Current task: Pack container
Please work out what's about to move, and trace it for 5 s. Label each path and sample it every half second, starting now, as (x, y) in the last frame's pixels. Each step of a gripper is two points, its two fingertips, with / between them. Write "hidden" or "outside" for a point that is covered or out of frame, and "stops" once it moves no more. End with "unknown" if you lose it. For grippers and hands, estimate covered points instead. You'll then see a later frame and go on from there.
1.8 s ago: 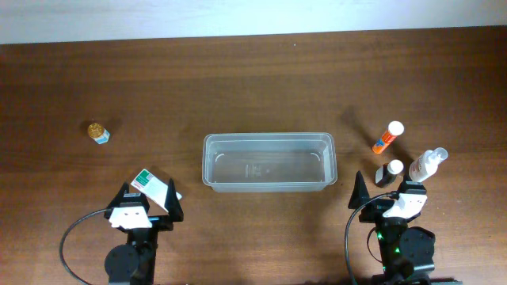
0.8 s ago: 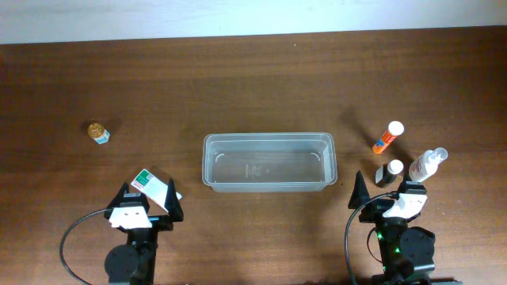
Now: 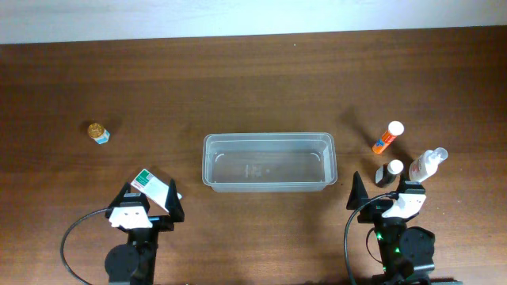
dark bottle with white cap: (388, 173) (388, 173) (388, 173) (388, 173) (388, 173) (388, 173) (388, 173) (388, 173) (387, 174) (352, 148) (323, 152)
robot's left gripper: (131, 184)/(171, 181) (123, 175)/(166, 172) (131, 175)/(172, 169) stops
robot's right gripper: (357, 173)/(396, 175) (364, 154)/(406, 157) (364, 134)/(409, 136) (370, 147)/(410, 157) (370, 164)/(407, 176) (371, 165)/(404, 175) (377, 170)/(397, 176) (382, 172)/(392, 175) (385, 173)/(391, 175) (364, 149)/(372, 149) (316, 152)/(323, 151)

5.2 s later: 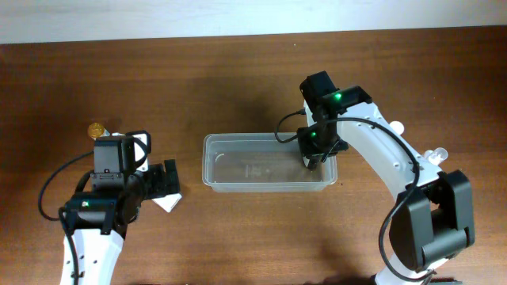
orange tube with white cap: (387, 138) (387, 138) (387, 138) (387, 138) (384, 140) (343, 148) (324, 158) (319, 170) (317, 172) stops
robot's right gripper: (310, 154)/(316, 153) (309, 156)/(324, 154) (400, 100)/(423, 106) (380, 130)/(400, 135) (382, 139)/(389, 140) (350, 145)/(358, 143) (320, 164)/(327, 163) (312, 169)/(331, 166) (333, 121)/(361, 118) (433, 126)/(465, 140) (424, 151)/(446, 163)

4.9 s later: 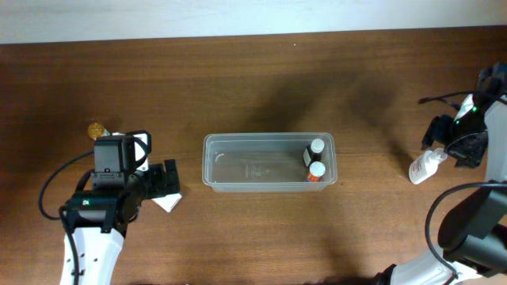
orange tube with white cap: (315, 172) (315, 172) (315, 172) (315, 172) (315, 172) (315, 172) (296, 172) (281, 173) stops
white bottle with clear cap: (426, 165) (426, 165) (426, 165) (402, 140) (347, 139) (332, 145) (329, 153) (324, 159) (320, 159) stops
robot's left gripper: (134, 176)/(174, 170) (134, 177)/(175, 171) (134, 177)/(175, 171) (134, 177)/(175, 171) (134, 177)/(175, 171) (134, 177)/(175, 171) (134, 177)/(175, 171) (134, 177)/(175, 171) (134, 177)/(175, 171) (134, 180)/(174, 173) (131, 195)/(162, 172)
robot's right gripper: (423, 149)/(450, 163) (427, 152)/(442, 159) (427, 156)/(437, 160) (405, 141)/(412, 143) (340, 141)/(347, 140) (332, 145)/(339, 144) (327, 165)/(333, 164) (323, 162)/(334, 161) (321, 160)/(332, 159) (384, 126)/(408, 132) (388, 146)/(412, 153)

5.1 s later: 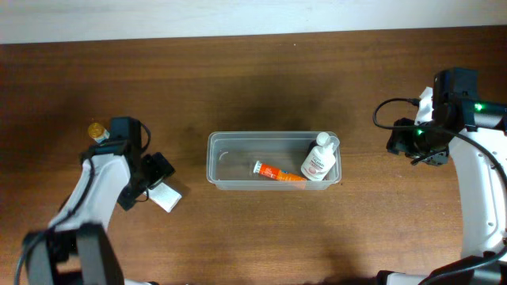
orange tube with white cap: (280, 173) (280, 173) (280, 173) (280, 173) (280, 174) (280, 177) (280, 177) (280, 177) (280, 177) (280, 177) (280, 183)
white and green box: (156, 190) (155, 192) hidden (241, 160) stops
robot's left gripper: (136, 199)/(166, 175) (154, 199)/(165, 189) (194, 111)/(209, 114) (240, 144)/(252, 155) (151, 110)/(195, 120) (74, 122)/(110, 104) (90, 141)/(121, 124) (93, 140)/(112, 129) (97, 126)/(109, 119) (232, 130)/(246, 134) (251, 146)/(278, 160)

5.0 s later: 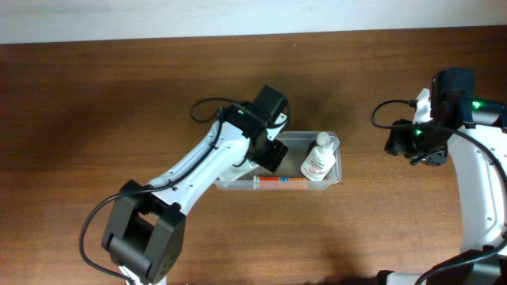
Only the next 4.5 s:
robot's left gripper: (251, 146)/(278, 160) (139, 102)/(180, 98) (96, 122)/(142, 113) (107, 212)/(154, 204) (112, 227)/(158, 219) (112, 227)/(158, 219) (112, 227)/(158, 219) (112, 226)/(158, 218) (120, 177)/(163, 176) (128, 182)/(169, 181)
robot's right gripper: (386, 148)/(410, 155) (354, 125)/(389, 126) (367, 131)/(411, 132) (357, 189)/(397, 190) (346, 191)/(387, 185) (356, 171)/(399, 167) stops

